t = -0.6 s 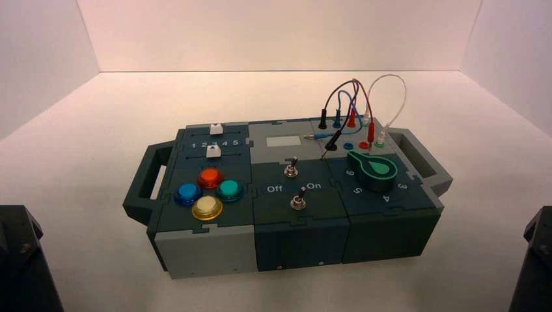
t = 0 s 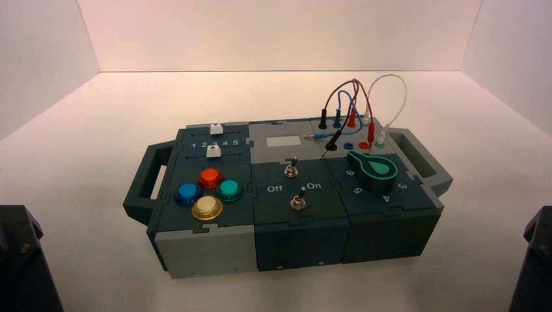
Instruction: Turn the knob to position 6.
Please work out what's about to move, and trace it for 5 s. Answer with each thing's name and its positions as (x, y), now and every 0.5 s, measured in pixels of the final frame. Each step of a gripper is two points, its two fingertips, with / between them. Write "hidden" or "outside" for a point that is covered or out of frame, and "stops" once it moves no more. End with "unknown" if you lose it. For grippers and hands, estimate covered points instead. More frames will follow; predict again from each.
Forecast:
robot's left gripper: outside outside outside outside (202, 46)/(203, 46) (205, 47)/(205, 47) (204, 44)/(204, 44) (200, 43)/(201, 43) (200, 50)/(201, 50) (206, 61)/(206, 61) (213, 71)/(213, 71)
robot's right gripper: outside outside outside outside outside (480, 16)/(481, 16) (447, 64)/(448, 64) (433, 95)/(434, 95) (399, 122)/(400, 122) (385, 137)/(385, 137) (377, 144)/(377, 144)

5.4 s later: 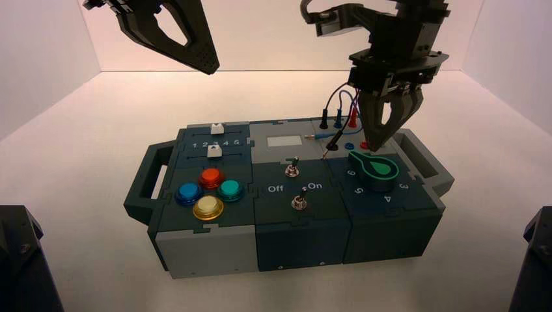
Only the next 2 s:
robot's right gripper: (371, 148)/(372, 147) (361, 152)/(362, 152) (361, 156)/(361, 156) (376, 124)/(376, 124) (392, 86)/(392, 85)

